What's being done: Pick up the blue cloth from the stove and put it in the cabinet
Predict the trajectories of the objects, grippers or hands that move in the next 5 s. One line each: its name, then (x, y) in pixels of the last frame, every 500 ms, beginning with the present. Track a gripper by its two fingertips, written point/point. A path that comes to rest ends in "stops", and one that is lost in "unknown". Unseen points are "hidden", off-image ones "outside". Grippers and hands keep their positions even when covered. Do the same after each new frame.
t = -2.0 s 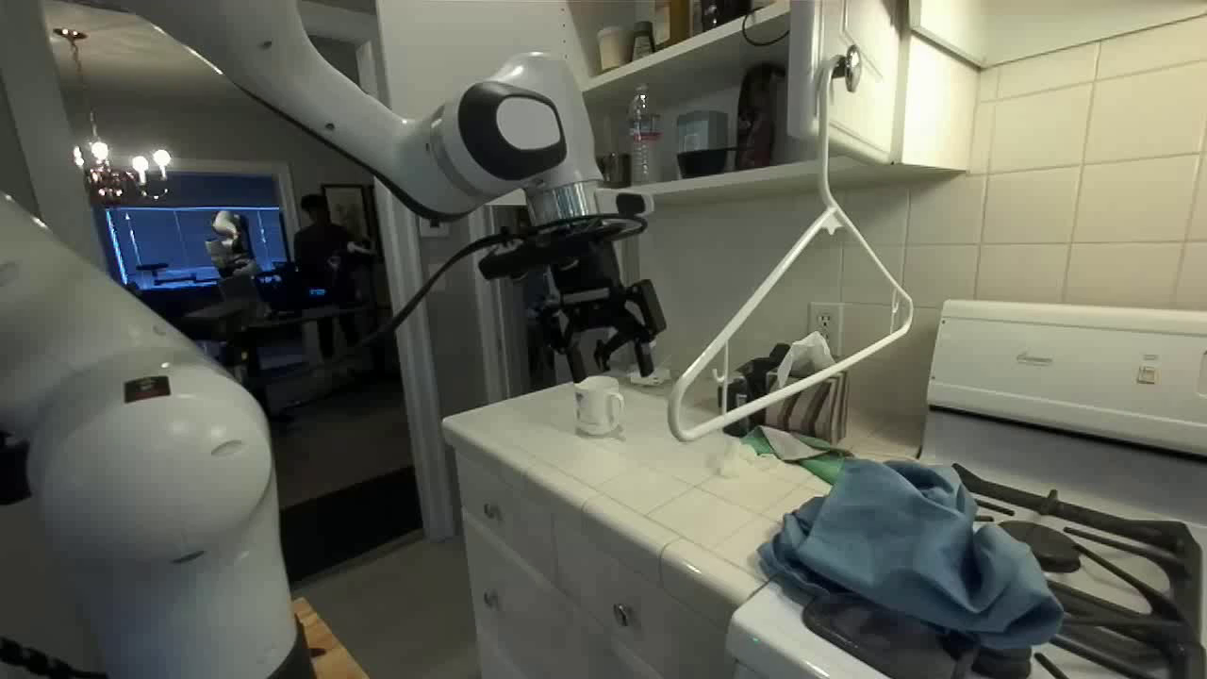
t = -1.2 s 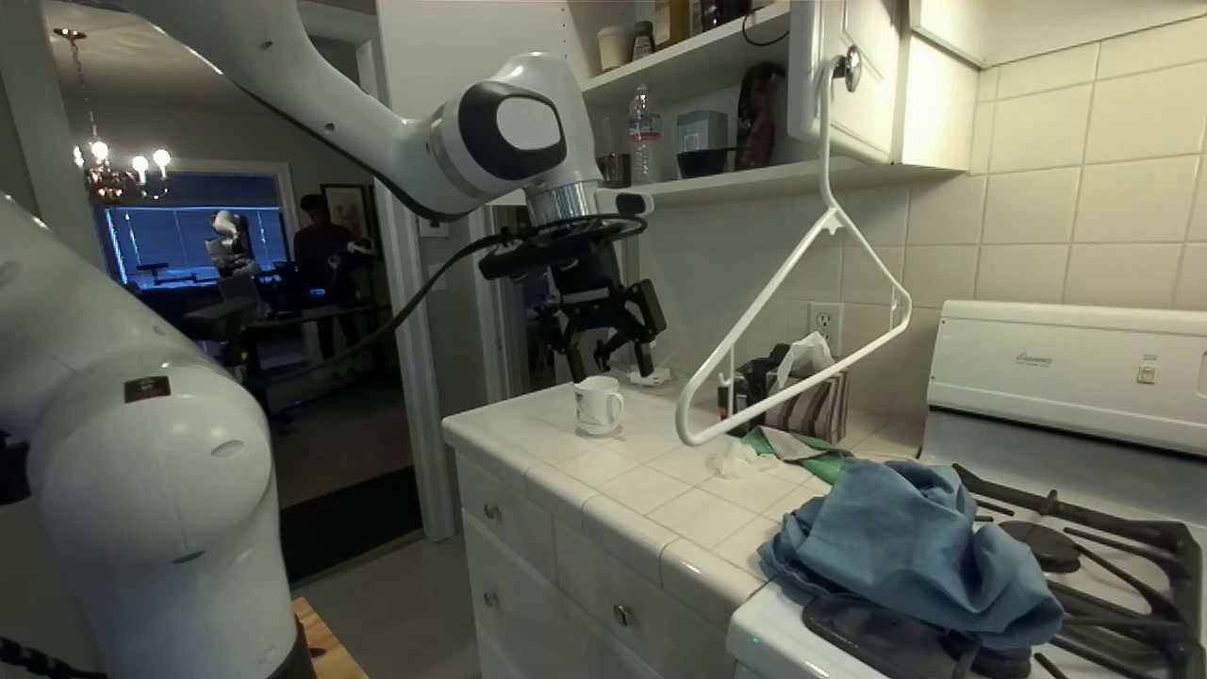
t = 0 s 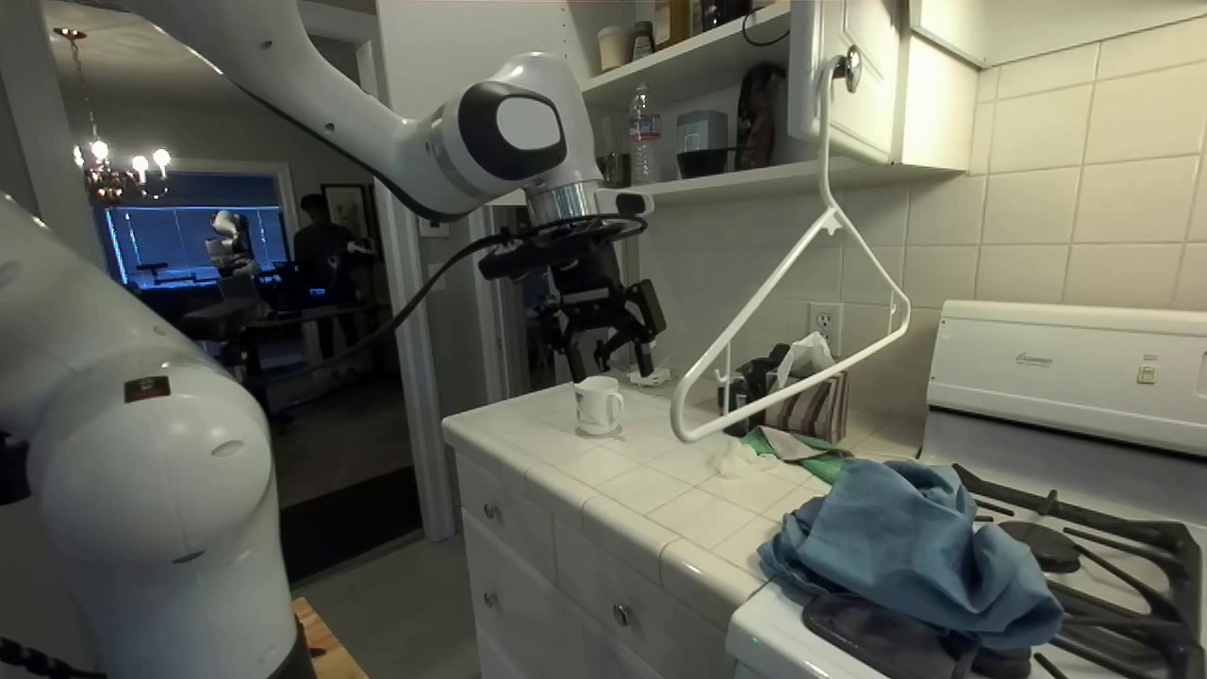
blue cloth: (909, 551) (909, 551) (909, 551) (909, 551) (909, 551) (909, 551) (909, 554) (911, 558) (908, 556) (881, 536) (786, 479)
white plastic clothes hanger: (802, 290) (802, 290) (802, 290) (860, 292) (818, 291) (820, 294) (820, 292) (819, 292) (815, 293) (818, 295) (832, 302)
gripper: (647, 373)/(586, 380) (682, 366)/(622, 373) (811, 345)/(749, 370) (896, 371)/(831, 405) (846, 442)/(791, 467) (899, 465)/(843, 478) (910, 500)/(856, 498) (913, 531)/(868, 520) (898, 539)/(880, 534) (865, 525)/(859, 523) (766, 436)/(761, 435)

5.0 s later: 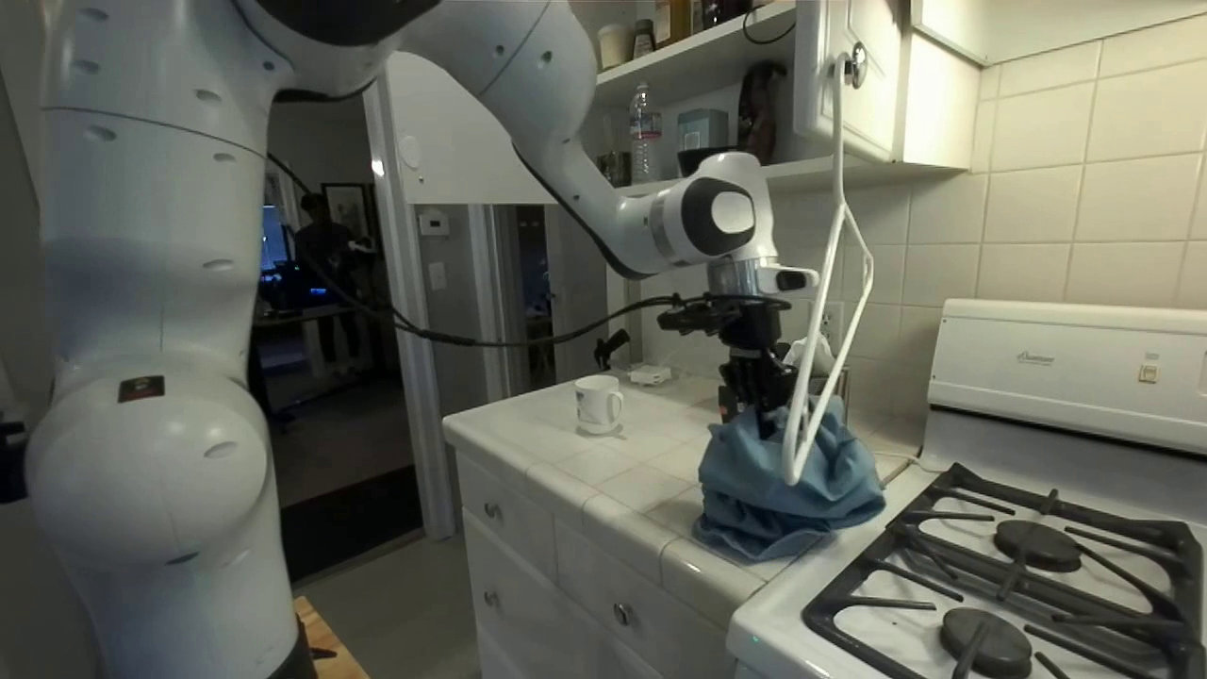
blue cloth: (786, 479) (732, 391) (716, 263) (712, 162) (757, 124) (807, 106) (816, 111) (821, 123) stops
white plastic clothes hanger: (832, 302) (823, 277) (833, 296) (806, 280) (800, 283) (801, 290) (800, 285) (805, 291) (817, 294) (797, 283) (823, 293)
gripper: (766, 436)/(761, 435) (722, 330)/(716, 329) (699, 201)/(692, 203) (693, 97)/(686, 99) (754, 34)/(748, 34) (837, 26)/(831, 25) (841, 34)/(835, 33) (849, 76)/(843, 75) (832, 104)/(827, 104) (843, 84)/(837, 83) (859, 84)/(844, 84)

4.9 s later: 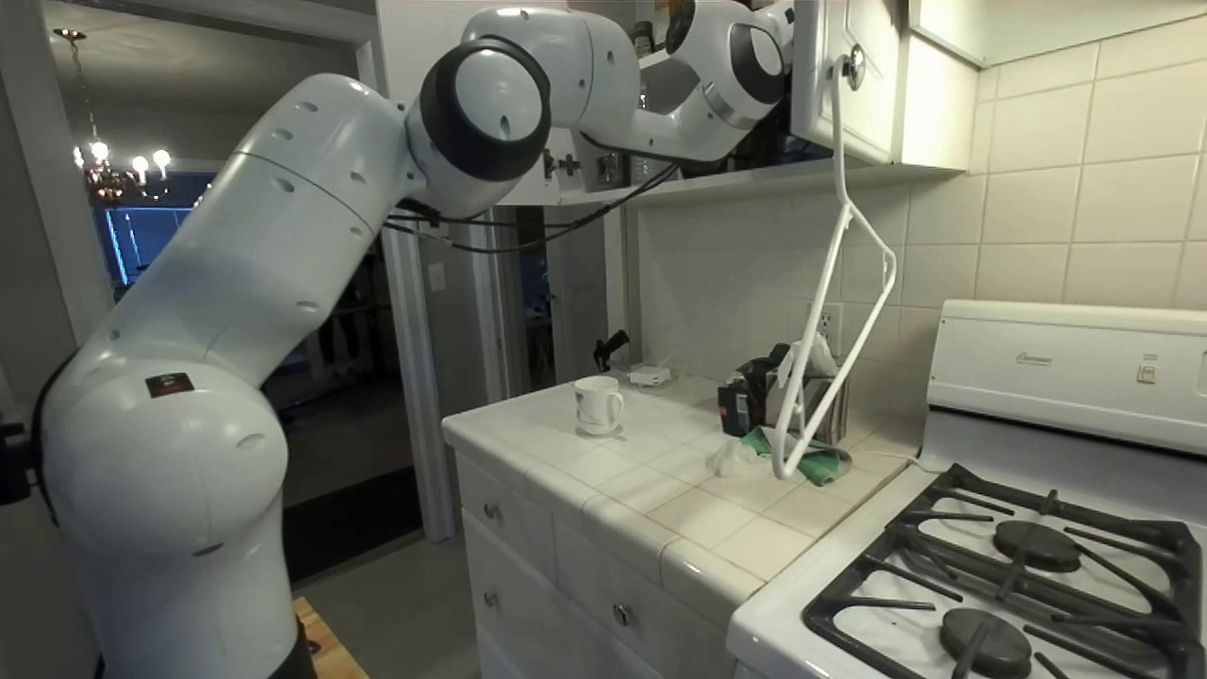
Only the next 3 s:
white plastic clothes hanger: (835, 298) (790, 280) (804, 289) (809, 294) (811, 293) (807, 282) (834, 298)
gripper: (856, 83)/(848, 83) (865, 67)/(844, 68) (890, 49)/(842, 49) (849, 51)/(800, 49) (841, 52)/(789, 53) (751, 139)/(705, 140) (705, 241)/(653, 239)

